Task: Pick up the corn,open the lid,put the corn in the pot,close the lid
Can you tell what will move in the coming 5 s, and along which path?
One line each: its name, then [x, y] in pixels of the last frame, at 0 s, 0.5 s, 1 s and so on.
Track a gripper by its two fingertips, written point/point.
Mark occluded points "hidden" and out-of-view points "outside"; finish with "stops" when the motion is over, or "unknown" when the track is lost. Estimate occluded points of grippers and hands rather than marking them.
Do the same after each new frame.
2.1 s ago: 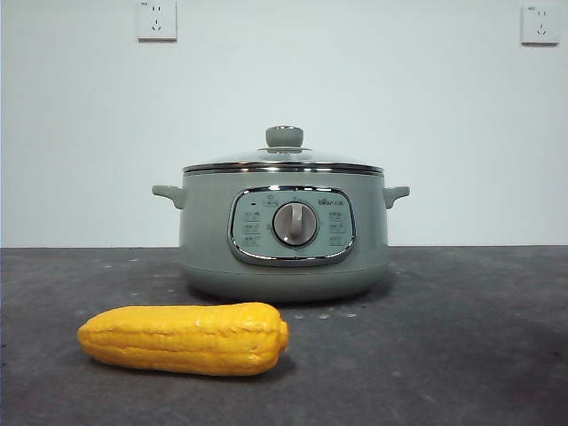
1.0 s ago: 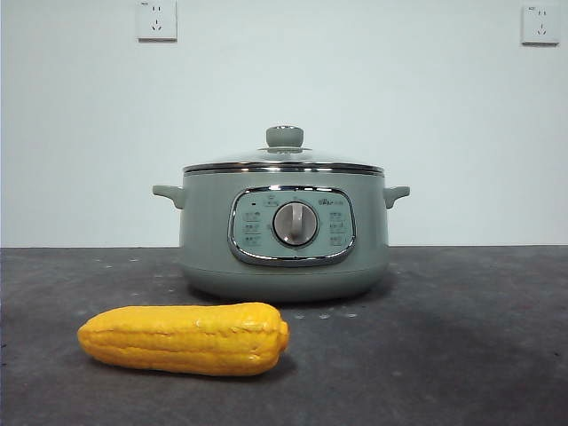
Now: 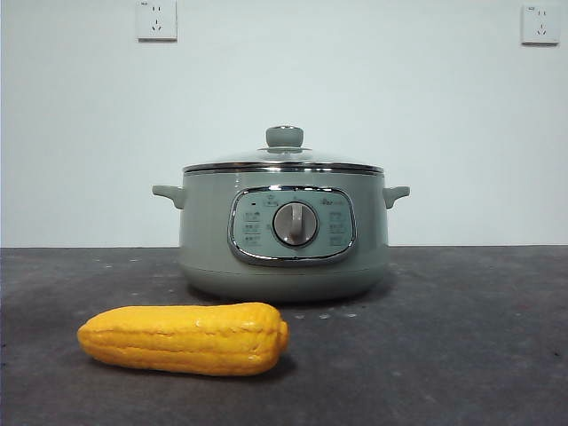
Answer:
left gripper: outside outside outside outside outside outside outside outside outside [90, 14]/[131, 0] [197, 54]/[243, 29]
right gripper: outside outside outside outside [238, 138]/[303, 184] [199, 253]/[271, 257] [187, 337]/[265, 310] [197, 341]/[250, 318] outside outside outside

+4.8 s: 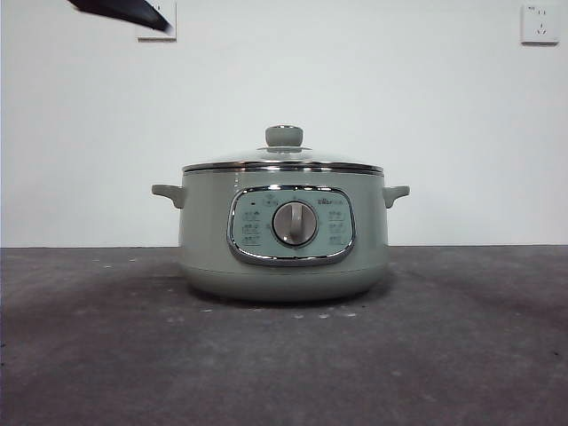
glass lid with green knob: [284, 156] [284, 156] [284, 156] [284, 156] [284, 156] [281, 149] [220, 49] [146, 18] [107, 4] hidden hidden
left gripper: [170, 30]/[216, 0] [241, 93]/[290, 79] [263, 141]/[310, 134] [267, 146]/[304, 143] [270, 147]/[303, 145] [265, 134]/[300, 132] [205, 27]/[242, 20] outside outside outside outside
right gripper: outside outside outside outside outside outside outside outside [300, 94]/[330, 98] [285, 178]/[313, 177] [288, 217]/[314, 214]

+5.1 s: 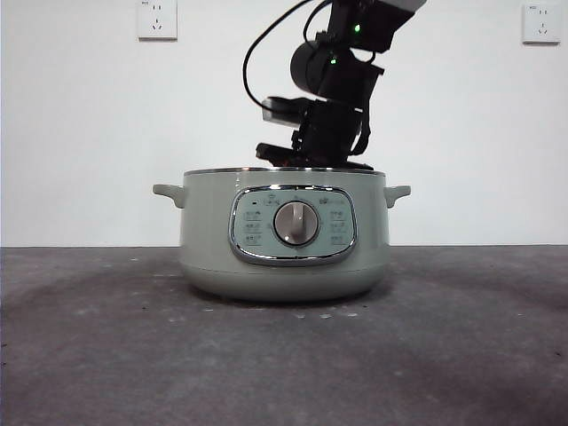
glass lid with green knob: hidden hidden hidden hidden [164, 14] [228, 69] [270, 122] [272, 148] [282, 150] [285, 155] [286, 156]
left gripper: outside outside outside outside outside [238, 69]/[274, 62] [255, 103]/[290, 97] [257, 135]/[292, 131] [268, 137]/[303, 132] [270, 146]/[304, 142] [257, 125]/[297, 114]
right gripper: [288, 225]/[314, 222] [286, 225]/[314, 222] [266, 207]/[323, 211] [271, 127]/[332, 142] outside outside outside outside outside outside outside

